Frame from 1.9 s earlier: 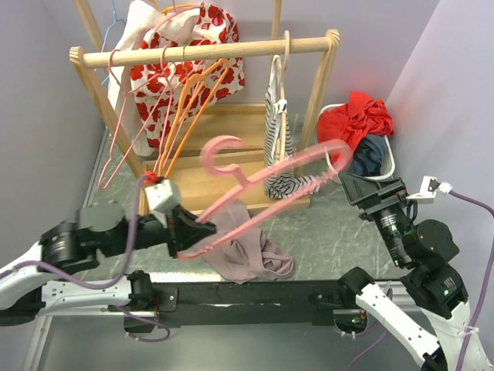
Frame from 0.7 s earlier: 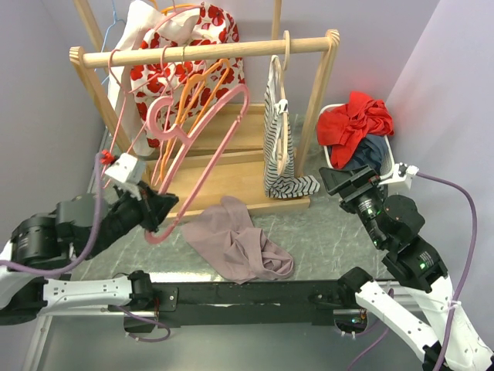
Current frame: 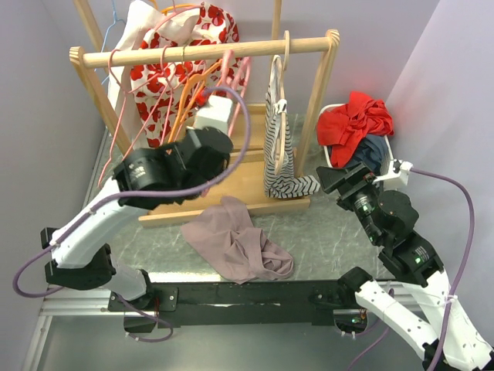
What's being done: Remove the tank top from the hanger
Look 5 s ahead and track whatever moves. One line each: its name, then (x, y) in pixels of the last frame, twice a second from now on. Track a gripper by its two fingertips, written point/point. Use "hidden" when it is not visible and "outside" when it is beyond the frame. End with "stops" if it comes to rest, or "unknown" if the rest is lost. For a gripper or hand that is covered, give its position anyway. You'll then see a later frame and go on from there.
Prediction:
thick pink plastic hanger: (228, 116) (225, 106) stops
mauve tank top: (238, 243) (238, 243) (238, 243) (238, 243) (238, 243) (238, 243) (238, 243) (237, 243) (255, 243) (296, 212) (339, 173)
robot's left gripper: (218, 152)/(219, 152) (217, 133)/(218, 133) (213, 136)/(224, 138) (186, 138)/(220, 145) (158, 137)/(186, 149) (186, 147)/(214, 163) (183, 145)/(211, 162) (189, 148)/(216, 167) (192, 151)/(217, 174) (190, 149)/(215, 173) (194, 147)/(218, 171)
robot's right gripper: (319, 167)/(336, 180) (314, 165)/(333, 178) (311, 167)/(329, 178) (299, 192)/(321, 199) (280, 232)/(301, 235) (254, 243)/(276, 242) (235, 250)/(257, 243) (243, 251)/(252, 249) (277, 247)/(278, 247) (329, 184)/(330, 185) (372, 131)/(373, 133)

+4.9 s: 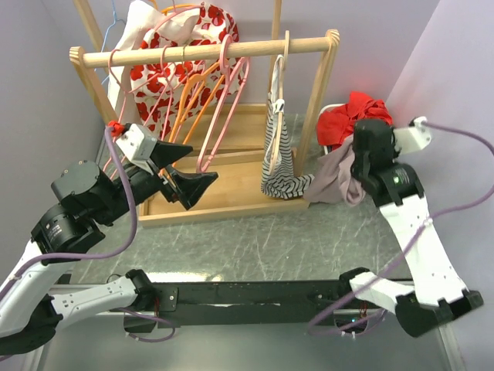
mauve tank top: (338, 175) (342, 158) (346, 146) (351, 150) (348, 153) (346, 158) stops
beige hanger: (279, 103) (279, 103) (279, 103) (279, 103) (279, 103) (279, 103) (280, 103) (281, 102) (277, 101) (267, 98) (255, 103)
black and white striped tank top: (283, 144) (283, 144) (283, 144) (283, 144) (283, 144) (283, 144) (283, 144) (283, 142) (283, 136) (279, 134) (269, 135)
robot's left gripper: (194, 148)/(218, 172) (206, 142)/(231, 164) (214, 136)/(239, 157) (217, 134)/(241, 157) (233, 132)/(259, 151) (244, 121)/(269, 138) (274, 115)/(305, 126) (262, 121)/(296, 128) (268, 125)/(279, 127) (260, 127)/(261, 127) (241, 121)/(242, 121)
robot's right gripper: (369, 139)/(370, 141) (394, 80)/(395, 81) (357, 128)/(358, 129) (375, 147)/(375, 149) (365, 125)/(378, 148) (354, 116)/(372, 138) (358, 120)/(376, 143) (361, 120)/(379, 143) (358, 128)/(377, 150) (347, 133)/(367, 152) (345, 137)/(366, 155)

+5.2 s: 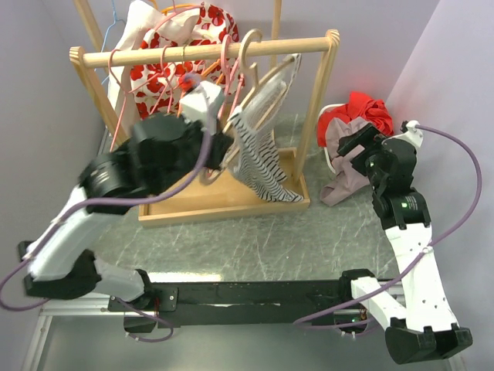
beige hanger: (251, 107) (239, 167) (246, 175) (255, 177) (259, 176) (259, 173) (259, 171) (263, 169) (269, 166) (270, 171) (274, 173)
black and white striped tank top: (265, 137) (255, 181) (264, 198) (269, 202) (270, 204) (269, 204) (268, 205) (267, 205) (266, 206) (266, 211) (266, 212)
robot's left gripper: (232, 138)/(233, 138) (196, 198)/(197, 199) (226, 202)/(226, 202) (231, 197)/(232, 197) (235, 197)/(235, 198) (230, 195)/(231, 195) (218, 196)/(219, 197) (240, 192)/(241, 192) (248, 194)/(248, 194) stops
robot's right gripper: (342, 139)/(365, 156) (331, 148)/(355, 156) (327, 162)/(349, 165) (308, 163)/(328, 168) (321, 156)/(321, 156) (338, 145)/(338, 145) (324, 170)/(324, 170) (308, 176)/(323, 179) (296, 148)/(306, 157) (298, 141)/(306, 150) (290, 137)/(300, 148)

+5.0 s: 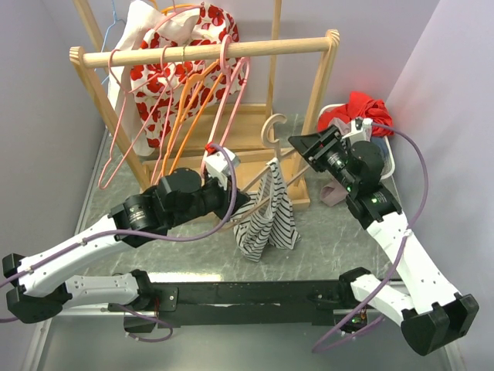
beige hanger: (274, 173) (296, 168) (314, 171) (325, 165) (321, 159) (320, 160) (320, 160) (320, 160) (322, 161) (332, 158) (324, 158)
black and white striped tank top: (266, 213) (266, 221) (267, 225) stops
robot's left gripper: (249, 197)/(249, 197) (248, 195)/(259, 204) (245, 188)/(260, 201) (247, 185)/(263, 200) (267, 194)/(281, 208) (278, 203)/(279, 204) (273, 204)/(274, 205) (273, 203)/(276, 206) (274, 206)/(274, 206) (242, 226)/(245, 229) (248, 203)/(263, 214)
robot's right gripper: (290, 137)/(298, 146) (299, 138)/(301, 139) (321, 148)/(324, 149) (325, 140)/(328, 142) (319, 133)/(322, 135) (319, 131)/(321, 133) (319, 133)/(321, 135) (319, 133)/(321, 135) (321, 134)/(323, 136) (333, 130)/(335, 132) (327, 130)/(329, 132)

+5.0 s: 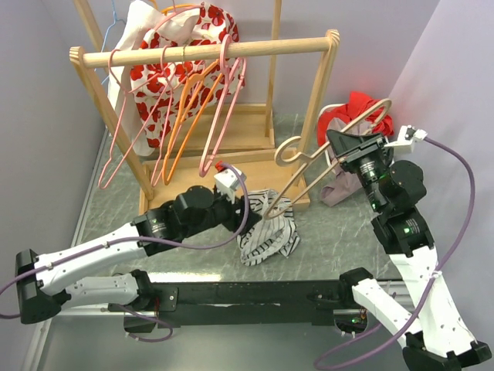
beige hanger: (325, 158) (298, 164) (293, 168) (278, 159) (261, 149) (242, 138) (255, 115) (265, 99) (268, 97) (260, 100) (261, 100)
robot's left gripper: (246, 205)/(261, 217) (260, 200)/(272, 212) (258, 215)/(259, 215) (249, 208)/(249, 209) (210, 221)/(211, 222) (216, 195)/(217, 195) (235, 164)/(237, 164) (243, 152)/(244, 152) (238, 149)/(245, 151) (216, 151)/(248, 161) (201, 142)/(227, 162)
robot's right gripper: (329, 130)/(330, 132) (308, 136)/(308, 139) (307, 137)/(307, 140) (318, 143)/(322, 158) (351, 144)/(360, 162) (349, 146)/(359, 164) (345, 148)/(356, 166) (342, 147)/(354, 165) (337, 151)/(351, 167) (314, 169)/(335, 179) (278, 221)/(299, 223)

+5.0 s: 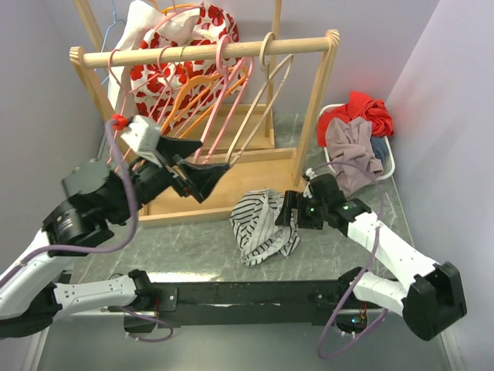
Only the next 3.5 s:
black and white striped tank top: (266, 226) (260, 226) (249, 223) (292, 198) (342, 133) (348, 124) (346, 134) (347, 134)
robot's left gripper: (204, 143)/(230, 164) (212, 152)/(237, 175) (205, 150)/(230, 172) (209, 149)/(234, 171) (212, 150)/(237, 173) (213, 152)/(237, 174) (231, 149)/(258, 168) (235, 145)/(262, 164)
robot's right gripper: (276, 223)/(298, 225) (257, 228)/(279, 228) (260, 224)/(260, 224) (313, 195)/(316, 196) (369, 134)/(371, 137) (362, 119)/(365, 123) (366, 111)/(382, 135) (354, 121)/(373, 140)

